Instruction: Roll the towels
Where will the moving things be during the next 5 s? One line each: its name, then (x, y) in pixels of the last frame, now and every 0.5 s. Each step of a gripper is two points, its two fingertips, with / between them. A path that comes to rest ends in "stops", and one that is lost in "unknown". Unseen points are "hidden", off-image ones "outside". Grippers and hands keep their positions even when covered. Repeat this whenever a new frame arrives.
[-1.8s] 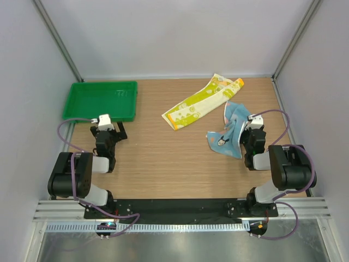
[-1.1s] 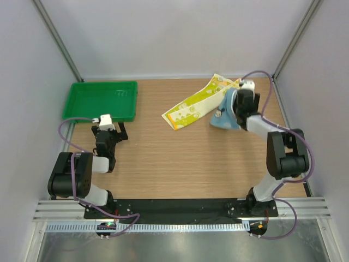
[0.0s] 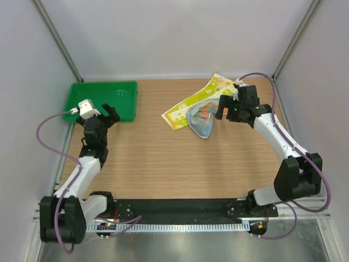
blue polka-dot towel: (212, 112) (212, 112) (212, 112) (212, 112) (211, 112) (216, 118) (223, 124) (228, 133) (228, 143) (228, 154) (228, 153)
robot's left gripper: (96, 116)/(113, 108) (105, 116)/(119, 104) (97, 129)/(115, 119) (96, 132)/(115, 124) (97, 133)/(115, 124) (97, 133)/(115, 125) (97, 133)/(115, 125) (132, 122)/(151, 118) (194, 117)/(211, 118) (206, 123)/(222, 123) (220, 123)/(220, 123)
robot's right gripper: (217, 116)/(235, 118) (210, 120)/(228, 122) (196, 138)/(214, 136) (190, 138)/(207, 135) (191, 134)/(196, 133) (199, 133)/(199, 133) (214, 94)/(214, 94) (233, 164)/(233, 164) (237, 180)/(237, 180) stops

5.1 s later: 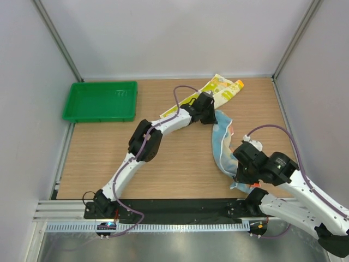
blue polka-dot towel: (228, 153) (206, 157) (194, 159) (193, 159) (193, 159) (193, 159) (187, 155) (181, 165) (181, 173) (182, 164) (182, 149)
robot's left gripper: (217, 122)/(217, 122) (178, 123)/(178, 123) (136, 152)/(154, 150) (154, 141)/(170, 141) (162, 146)/(173, 147) (165, 149)/(169, 149) (157, 144)/(157, 144) (127, 155)/(127, 155) (128, 159)/(128, 159) (136, 139)/(136, 139) (129, 122)/(145, 117)
robot's right gripper: (237, 180)/(237, 180) (235, 178)/(235, 178) (228, 179)/(228, 179) (225, 177)/(226, 177) (226, 178)/(227, 178) (227, 178)/(227, 178) (224, 172)/(225, 172) (227, 170)/(227, 170) (223, 165)/(223, 165) (219, 146)/(219, 146) (213, 117)/(230, 121)

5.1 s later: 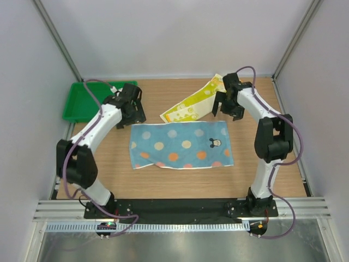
robot's left gripper: (125, 127)/(141, 122) (125, 159)/(139, 153) (127, 163)/(140, 156) (129, 162)/(141, 155) (131, 159)/(142, 152) (128, 167)/(139, 160) (131, 169)/(138, 165) (136, 166)/(136, 166) (131, 165)/(131, 165) stops
robot's right gripper: (216, 116)/(233, 120) (215, 144)/(233, 148) (225, 134)/(244, 141) (227, 139)/(245, 146) (227, 137)/(245, 144) (229, 140)/(247, 147) (229, 141)/(248, 148) (229, 141)/(248, 148) (227, 149)/(244, 157) (229, 163)/(235, 166) (230, 164)/(236, 168)

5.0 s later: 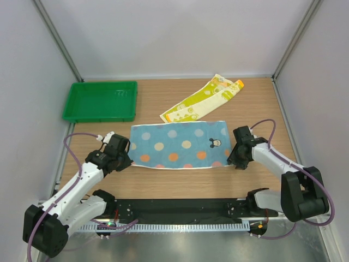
blue polka-dot towel: (181, 145) (180, 145) (179, 148) (179, 152) (178, 150) (177, 149) (177, 149) (177, 148) (177, 146) (177, 144) (177, 143)
robot's left gripper: (129, 164)/(129, 164) (128, 162)/(128, 162) (126, 162)/(126, 162) (124, 160)/(124, 160) (125, 151)/(125, 151) (124, 148)/(124, 148) (125, 147)/(125, 147) (127, 147)/(127, 147) (128, 136)/(128, 136) (126, 137)/(126, 137) (126, 133)/(126, 133)
robot's right gripper: (230, 164)/(236, 167) (230, 163)/(230, 164) (231, 162)/(231, 162) (233, 160)/(233, 160) (230, 148)/(230, 148) (230, 144)/(230, 144) (228, 144)/(228, 144) (227, 147)/(227, 147) (226, 136)/(226, 136) (226, 138)/(226, 138) (225, 132)/(225, 132)

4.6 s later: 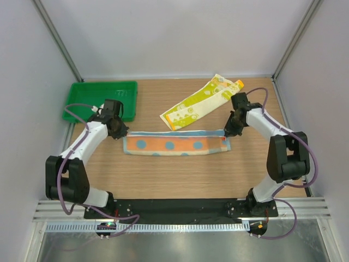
blue polka-dot towel: (177, 143) (177, 142) (177, 142) (177, 142) (177, 142) (178, 143) (179, 144) (179, 144) (179, 144) (183, 144) (185, 144)
robot's left gripper: (125, 135)/(125, 135) (126, 134)/(128, 133) (123, 136)/(135, 129) (129, 150)/(138, 145) (124, 155)/(133, 150) (122, 155)/(130, 150) (117, 157)/(130, 148) (105, 139)/(123, 130) (104, 143)/(121, 136) stops
robot's right gripper: (226, 136)/(226, 136) (222, 131)/(227, 134) (210, 122)/(228, 126) (215, 146)/(215, 146) (221, 148)/(221, 148) (221, 148)/(226, 151) (227, 146)/(238, 151) (224, 152)/(234, 159) (226, 150)/(235, 156) (231, 152)/(233, 153) (242, 139)/(243, 140)

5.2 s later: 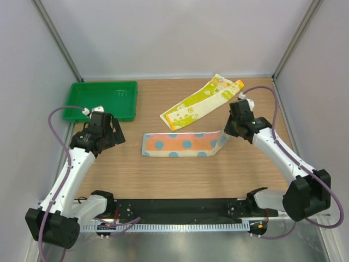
blue polka-dot towel: (185, 144) (177, 144) (171, 144) (169, 145) (169, 144) (169, 144) (169, 144) (166, 144) (159, 149) stops
robot's left gripper: (103, 146)/(121, 139) (103, 146)/(121, 139) (103, 146)/(121, 139) (103, 146)/(121, 139) (111, 145)/(127, 140) (140, 146)/(154, 142) (148, 146)/(154, 144) (148, 144)/(148, 144) (138, 153)/(139, 153) stops
robot's right gripper: (226, 130)/(228, 131) (178, 127)/(179, 127) (162, 133)/(163, 133) (144, 154)/(158, 148) (164, 135)/(179, 133) (183, 136)/(191, 137) (185, 136)/(192, 137) (188, 141)/(194, 142) (184, 141)/(186, 141) (175, 152)/(176, 152) (182, 153)/(182, 153)

